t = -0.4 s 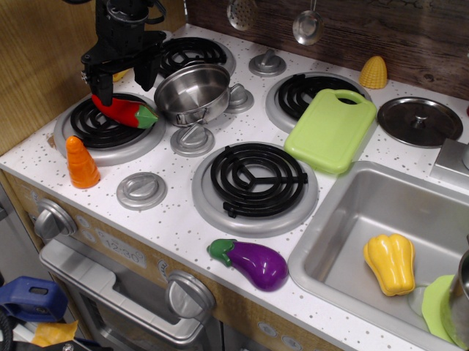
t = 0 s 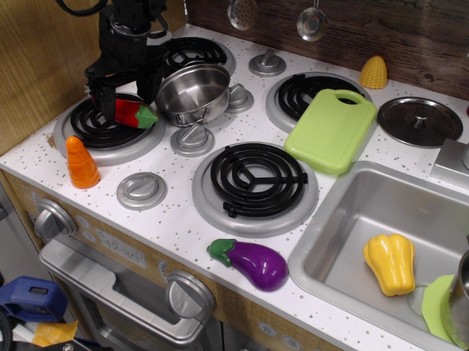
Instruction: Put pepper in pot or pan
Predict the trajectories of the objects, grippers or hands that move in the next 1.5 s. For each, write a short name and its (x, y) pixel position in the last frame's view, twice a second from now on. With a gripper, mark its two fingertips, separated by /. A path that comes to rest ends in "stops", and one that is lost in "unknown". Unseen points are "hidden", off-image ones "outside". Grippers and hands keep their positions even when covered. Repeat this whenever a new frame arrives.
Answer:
red chili pepper: (125, 112) (125, 112) (139, 90) (170, 69)
black gripper: (109, 120)/(149, 103) (115, 127)/(143, 115) (128, 107)/(155, 95) (158, 87)/(184, 76)

